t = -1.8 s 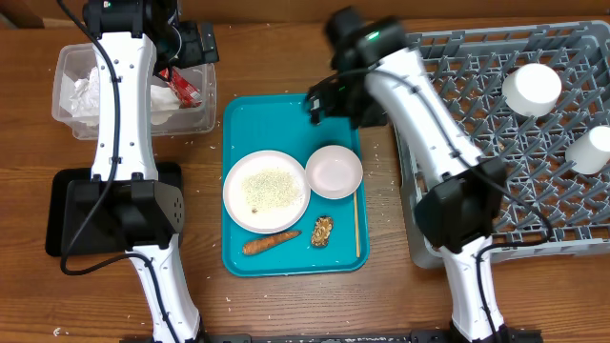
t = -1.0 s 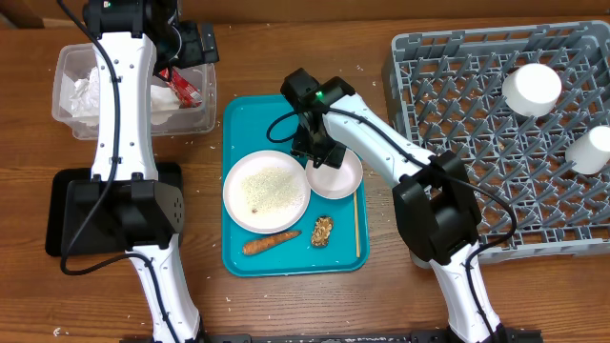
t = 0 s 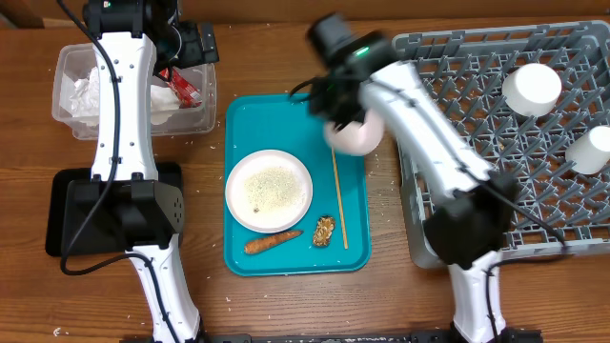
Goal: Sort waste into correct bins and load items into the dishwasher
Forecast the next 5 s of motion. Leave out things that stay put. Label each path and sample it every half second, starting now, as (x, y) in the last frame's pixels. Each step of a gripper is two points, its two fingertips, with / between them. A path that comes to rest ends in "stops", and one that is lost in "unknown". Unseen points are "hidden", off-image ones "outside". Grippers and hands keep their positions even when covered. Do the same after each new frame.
small pink bowl: (354, 129) (492, 73) (485, 99) (495, 109) (505, 119) (515, 129) (515, 129) (519, 135) stops
robot's right gripper: (333, 113)/(333, 113) (480, 58)/(480, 58) (486, 88)/(486, 88) (522, 96)/(522, 99) (554, 109)/(555, 113) (566, 123)/(568, 127) (503, 115)/(510, 120) (544, 137)/(546, 138) (526, 129)/(529, 132) (357, 127)/(392, 128) (329, 185)/(354, 177)

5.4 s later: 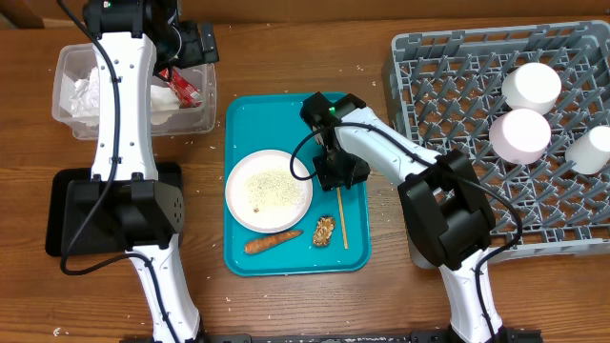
wooden chopstick: (339, 195) (344, 195) (392, 122) (433, 85) hidden hidden hidden hidden hidden hidden hidden
robot's left gripper: (167, 66)/(214, 54) (167, 66)/(214, 54) (167, 66)/(214, 54) (167, 66)/(214, 54) (167, 66)/(214, 54) (167, 66)/(214, 54) (167, 66)/(214, 54) (167, 66)/(214, 54) (167, 66)/(214, 54) (167, 66)/(214, 54) (190, 71)/(232, 54)
robot's right gripper: (333, 190)/(351, 185) (344, 185)/(345, 185) (399, 106)/(399, 106) (432, 77)/(433, 77) (416, 81)/(435, 80) (355, 96)/(383, 94) (281, 139)/(320, 126) (284, 137)/(327, 126) (331, 103)/(378, 102) (516, 59)/(561, 90) (585, 71)/outside

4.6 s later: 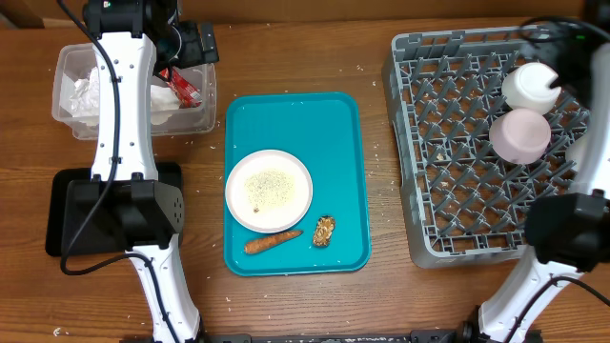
pale pink plate: (269, 191) (269, 191) (269, 191) (269, 191) (269, 191) (269, 191) (269, 191) (269, 191) (266, 191) (260, 185) (248, 173)
white rice: (271, 190) (271, 190) (271, 190) (271, 190) (271, 190) (271, 190) (271, 190) (271, 190) (267, 190) (262, 184) (250, 173)
robot's left gripper: (167, 66)/(214, 54) (210, 74)/(250, 56) (258, 117)/(306, 112) (289, 171)/(336, 170) (295, 180)/(331, 180) (297, 184)/(325, 184) (298, 182)/(318, 183) (301, 185)/(318, 186) (303, 191)/(310, 191) (299, 190)/(300, 190) (292, 179)/(292, 179)
robot's right gripper: (538, 61)/(582, 95) (585, 72)/outside stops

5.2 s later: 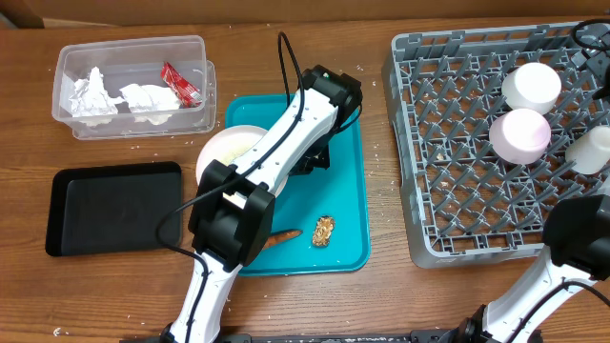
pale pink plate: (242, 168) (204, 156) (158, 162) (136, 172) (132, 171) (132, 163) (133, 171) (134, 176) (133, 169) (136, 160) (138, 156)
white rice: (244, 168) hidden hidden (137, 178) (131, 192) (129, 195) (129, 198) (129, 201) stops
robot's left gripper: (286, 173)/(286, 173) (254, 151)/(254, 151) (190, 142)/(190, 142) (169, 141)/(169, 140) (144, 130)/(144, 130) (133, 123)/(133, 123) (129, 122)/(129, 121) (136, 142)/(136, 141) (126, 134)/(126, 134) (123, 127)/(123, 127) (123, 123)/(123, 123)

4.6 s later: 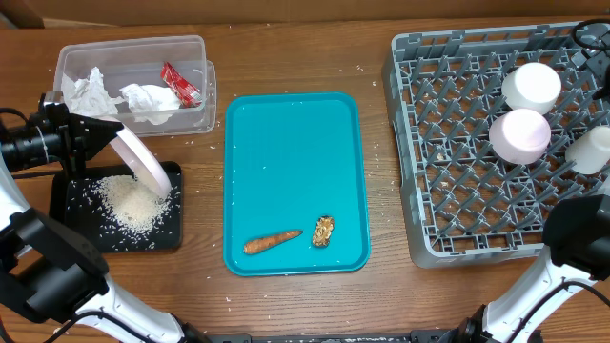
pale pink plate: (136, 158) (138, 155) (138, 154) (138, 166) (157, 184) (197, 168) (237, 152) (270, 141) (271, 149) stops
robot's left gripper: (123, 127)/(123, 126) (121, 121)/(121, 121) (119, 122)/(119, 122) (126, 135)/(126, 134) (184, 146)/(184, 145) (272, 142)/(272, 142) (305, 130)/(306, 130) (305, 148)/(307, 148) (292, 156)/(310, 159) (315, 194)/(336, 200) (303, 223)/(339, 241)

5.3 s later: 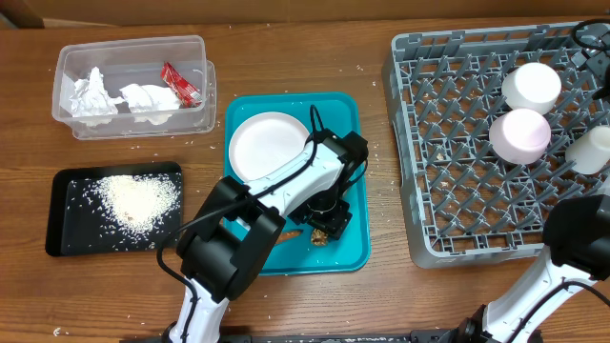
brown food scrap: (324, 231) (323, 230) (321, 230) (307, 212) (235, 153) (143, 172) (114, 195) (124, 210) stops
robot's left gripper: (299, 223)/(330, 239) (310, 234)/(333, 247) (310, 230)/(326, 239) (298, 214)/(310, 218) (224, 160)/(236, 159) (120, 182)/(131, 174) (108, 201)/(119, 191) (120, 216)/(133, 203) (159, 182)/(178, 170) (265, 207)/(295, 213) (255, 228)/(287, 237)

